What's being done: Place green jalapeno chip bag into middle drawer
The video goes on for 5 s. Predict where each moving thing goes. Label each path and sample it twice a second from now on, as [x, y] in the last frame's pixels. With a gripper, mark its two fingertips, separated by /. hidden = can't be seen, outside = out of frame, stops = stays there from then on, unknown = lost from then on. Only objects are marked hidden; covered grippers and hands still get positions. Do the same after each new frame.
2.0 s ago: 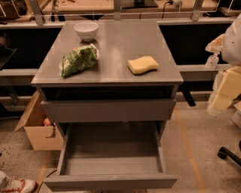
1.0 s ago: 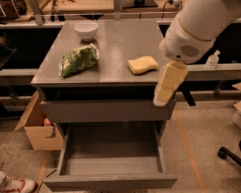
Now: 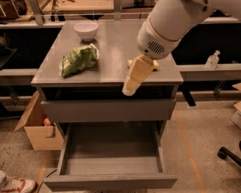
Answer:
green jalapeno chip bag: [79, 60] [79, 60] [79, 60] [79, 60] [79, 60] [80, 60] [80, 60] [87, 61] [99, 68] [107, 78] [109, 91]
robot gripper: [127, 94]/[126, 90] [109, 80]/[108, 76] [95, 74]/[95, 68] [84, 71]/[85, 65] [72, 68]/[74, 61] [74, 68]/[75, 60] [75, 68]/[76, 60] [86, 66]/[87, 62] [98, 71]/[99, 67] [106, 79]/[107, 75] [108, 92]/[109, 88]

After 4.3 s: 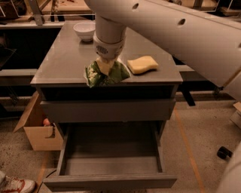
green jalapeno chip bag: [107, 73] [108, 87] [110, 100] [111, 113] [109, 124] [107, 135] [108, 140] [110, 142] [113, 145] [114, 147] [114, 148]
robot gripper: [106, 74]/[107, 70] [108, 88]/[109, 84] [110, 101]/[111, 97] [110, 114]/[111, 110] [108, 126]/[109, 122] [106, 137]/[107, 133] [107, 142]/[108, 139] [110, 144]/[110, 141] [112, 146]/[113, 143] [113, 148]/[114, 145] [113, 149]/[114, 146]

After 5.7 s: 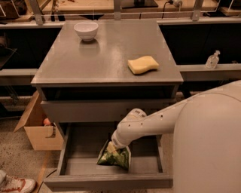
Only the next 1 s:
robot gripper: [109, 152]/[113, 148] [110, 156]/[112, 151] [125, 155]/[127, 151]

